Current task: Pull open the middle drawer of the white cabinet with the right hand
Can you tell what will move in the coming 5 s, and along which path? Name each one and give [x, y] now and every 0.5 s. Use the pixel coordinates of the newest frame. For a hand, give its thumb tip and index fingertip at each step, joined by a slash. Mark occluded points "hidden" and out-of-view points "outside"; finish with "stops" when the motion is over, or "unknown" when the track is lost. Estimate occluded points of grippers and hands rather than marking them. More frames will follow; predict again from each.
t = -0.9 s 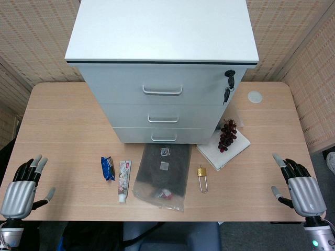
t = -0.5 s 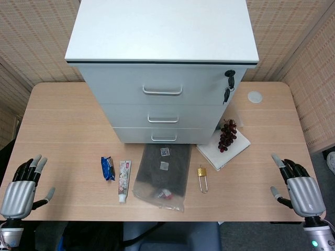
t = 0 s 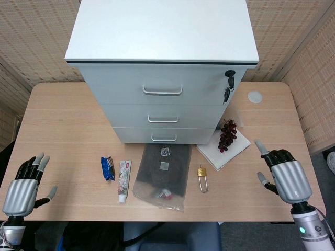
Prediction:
white drawer with handle: [163, 116] [163, 116] [163, 116] [163, 116] [163, 119] [163, 124] [162, 130] [162, 135] [162, 139] stops
right robot hand: [259, 174]/[256, 140] [217, 154]/[203, 125] [189, 146]/[174, 119] [184, 143]/[169, 119] [185, 148]/[170, 125] [188, 157]/[171, 134] [189, 168]/[171, 146] [191, 178]/[169, 157] [200, 187]/[180, 163] [253, 173]/[246, 152] [284, 184]/[283, 153]

